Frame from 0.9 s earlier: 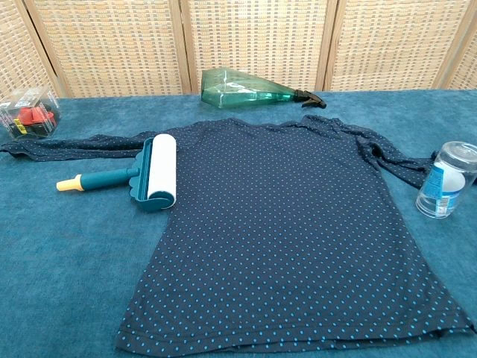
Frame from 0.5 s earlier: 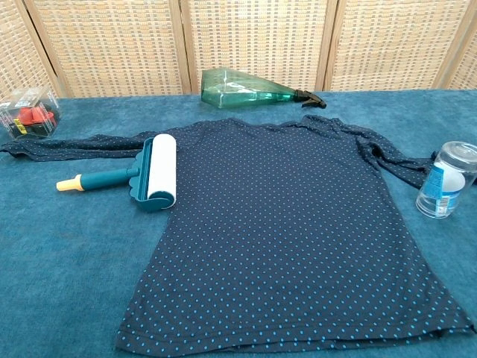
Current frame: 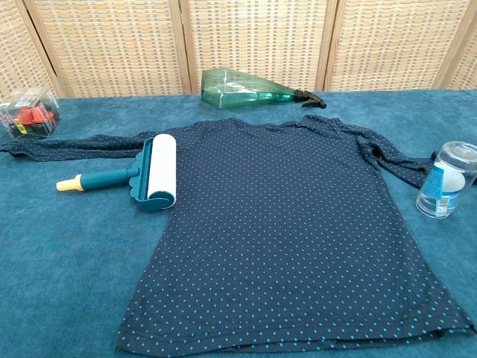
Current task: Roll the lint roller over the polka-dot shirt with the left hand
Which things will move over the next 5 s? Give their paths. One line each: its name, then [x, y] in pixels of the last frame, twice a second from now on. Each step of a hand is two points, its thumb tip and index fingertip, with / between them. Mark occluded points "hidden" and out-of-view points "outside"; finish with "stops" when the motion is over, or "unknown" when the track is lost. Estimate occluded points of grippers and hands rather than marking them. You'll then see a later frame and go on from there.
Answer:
teal lint roller: [136, 175] [136, 175] [136, 175] [136, 175] [136, 175] [136, 175] [136, 176] [151, 149] [161, 140] [161, 156] [165, 171]
left robot hand: outside outside [28, 130]/[36, 107] [47, 141]/[53, 123] [71, 163]/[76, 147] [95, 181]/[100, 167] [108, 191]/[111, 172] [114, 161]/[122, 142] [117, 147]/[132, 129] [122, 157]/[134, 139] [129, 170]/[139, 152]

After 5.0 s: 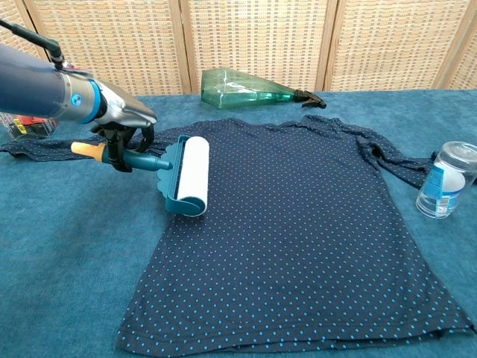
teal lint roller: [165, 171] [187, 179] [236, 183] [226, 186] [168, 180] [161, 177] [208, 179] [243, 182] [195, 181] [143, 175] [113, 177]
left robot hand: [129, 170]/[139, 152] [151, 178]/[160, 160] [198, 183]/[206, 164] [187, 188]/[197, 170] [131, 183]/[141, 165] [123, 181]/[133, 162] [170, 185]/[179, 166] [205, 189]/[214, 170] [157, 190]/[166, 171] [106, 184]/[115, 165] [76, 178]/[106, 140]

